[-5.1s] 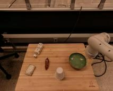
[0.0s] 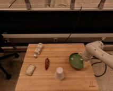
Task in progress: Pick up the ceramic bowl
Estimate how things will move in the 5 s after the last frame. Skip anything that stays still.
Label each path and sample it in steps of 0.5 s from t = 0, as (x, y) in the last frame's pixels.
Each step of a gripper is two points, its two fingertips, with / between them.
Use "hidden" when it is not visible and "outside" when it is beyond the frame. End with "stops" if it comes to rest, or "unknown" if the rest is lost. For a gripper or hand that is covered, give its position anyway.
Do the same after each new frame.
green ceramic bowl: (78, 61) (78, 61) (78, 61) (78, 61) (78, 61) (78, 61) (77, 60) (77, 58) (76, 57) (76, 55) (75, 54)
robot's right gripper: (84, 66)/(78, 55) (83, 66)/(78, 55) (83, 67)/(78, 56) (83, 67)/(77, 56) (84, 69)/(78, 59) (84, 71)/(78, 61) (81, 68)/(79, 65) (80, 65)/(80, 64) (80, 63)/(80, 62) (80, 61)/(80, 60) (80, 59)/(79, 59)

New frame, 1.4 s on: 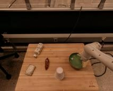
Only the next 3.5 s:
green ceramic bowl: (78, 61) (78, 61) (78, 61) (77, 60) (77, 58) (76, 57) (76, 56) (75, 54)
robot's right gripper: (83, 67)/(77, 56) (84, 69)/(78, 58) (84, 71)/(78, 60) (82, 69)/(79, 64) (80, 66)/(80, 65) (81, 63)/(80, 63) (80, 61)/(80, 61) (80, 59)/(80, 59)

